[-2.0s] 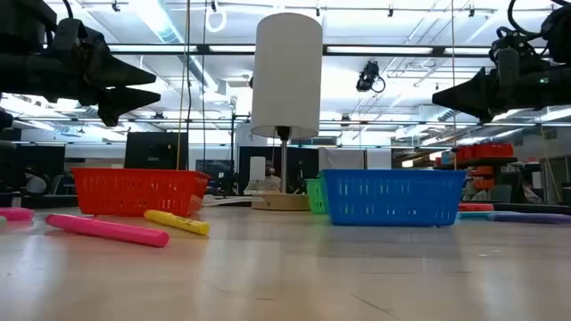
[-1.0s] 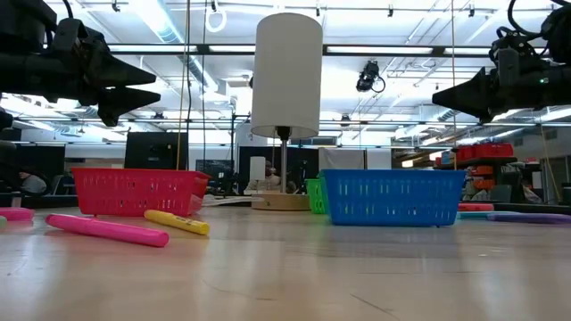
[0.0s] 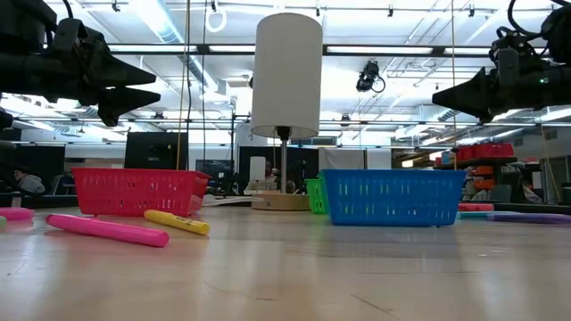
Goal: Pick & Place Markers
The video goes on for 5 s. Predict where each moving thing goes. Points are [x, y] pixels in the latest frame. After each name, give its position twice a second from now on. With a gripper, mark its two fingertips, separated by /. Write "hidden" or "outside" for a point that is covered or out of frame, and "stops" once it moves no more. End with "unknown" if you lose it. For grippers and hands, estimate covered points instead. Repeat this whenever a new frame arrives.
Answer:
robot's right gripper: [431, 98]/[431, 100] [431, 98]/[431, 100] [431, 98]/[431, 100] [431, 98]/[431, 100] [431, 97]/[431, 99] [430, 72]/[432, 75] [415, 46]/[418, 49] [404, 46]/[407, 49] [424, 77]/[427, 80] [450, 99]/[453, 100] [442, 112]/[450, 113]

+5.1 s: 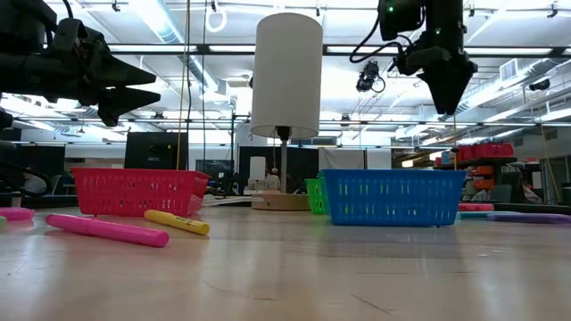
red marker: [466, 207] [466, 207] [466, 207] [466, 207] [466, 207] [466, 207] [466, 207] [465, 206] [463, 204] [458, 160] [459, 116]
robot's right gripper: [440, 114]/[449, 114] [440, 123]/[447, 123] [447, 130]/[456, 128] [442, 150]/[452, 148] [436, 179]/[446, 176] [450, 195]/[458, 190] [458, 208]/[464, 204] [456, 210]/[458, 210] [453, 202]/[456, 201] [446, 158]/[448, 158] [454, 113]/[457, 113]

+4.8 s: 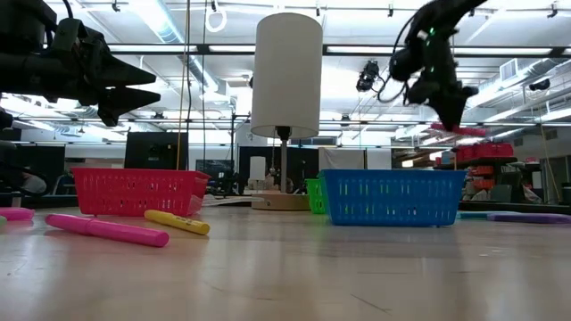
red marker: [459, 129] [460, 97] [456, 87] [458, 76] [446, 70] [395, 70] [374, 75] [376, 115] [385, 159] [390, 189] [393, 212]
blue plastic basket: [393, 197] [393, 197] [393, 197] [393, 197] [393, 197] [393, 197] [393, 197] [393, 197] [402, 198] stops
robot's right gripper: [452, 128]/[454, 128] [448, 96]/[451, 97] [441, 87]/[442, 88] [450, 70]/[448, 73] [447, 74]/[444, 77] [387, 70]/[386, 73] [362, 69]/[361, 72] [368, 114]/[366, 116] [375, 169]/[374, 170] [382, 176]/[379, 178] [382, 171]/[379, 173]

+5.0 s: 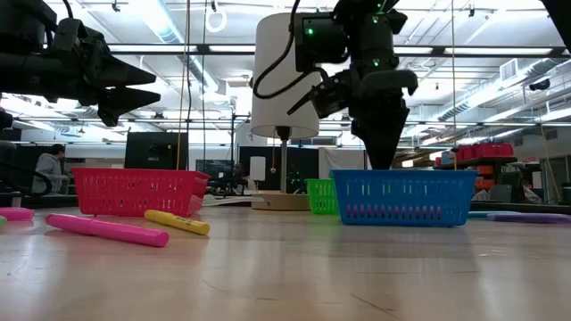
robot's right gripper: [382, 171]/[379, 173] [373, 118]/[369, 125] [405, 80]/[396, 88] [436, 81]/[425, 89] [469, 122]/[455, 127] [431, 140]/[421, 139] [403, 157]/[397, 153] [383, 160]/[380, 156] [382, 184]/[379, 181] [381, 200]/[378, 197] [378, 203]/[374, 200]

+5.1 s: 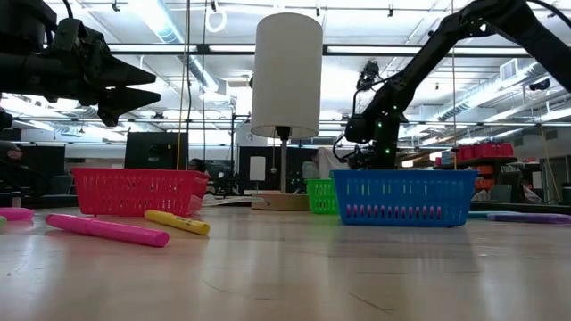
blue marker: hidden hidden hidden [399, 152] [424, 127] [447, 120] [426, 117] [395, 112] [382, 104] [384, 152] [394, 179]
robot's right gripper: [379, 205]/[376, 202] [383, 209]/[381, 207] [393, 202]/[393, 202] [403, 161]/[403, 161] [431, 125]/[432, 126] [464, 120]/[464, 121] [447, 125]/[447, 125] [408, 113]/[407, 115] [397, 107]/[396, 109] [401, 155]/[399, 156] [416, 192]/[414, 192]

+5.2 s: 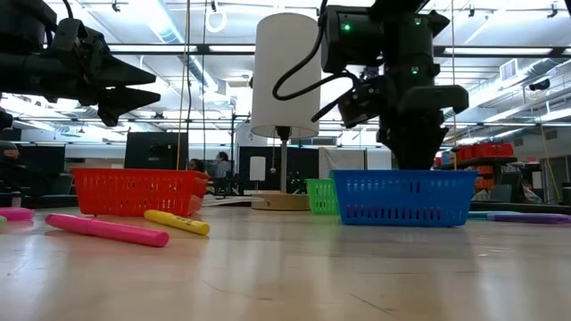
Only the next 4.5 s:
blue marker: [399, 189] [397, 191] [395, 193] [395, 193] [395, 209] stops
robot's right gripper: [412, 192]/[410, 192] [407, 192]/[405, 192] [406, 192]/[404, 192] [405, 192]/[404, 192] [407, 191]/[400, 192] [403, 187]/[396, 188] [403, 155]/[401, 162] [415, 143]/[423, 150] [410, 139]/[429, 146] [430, 137]/[444, 144]

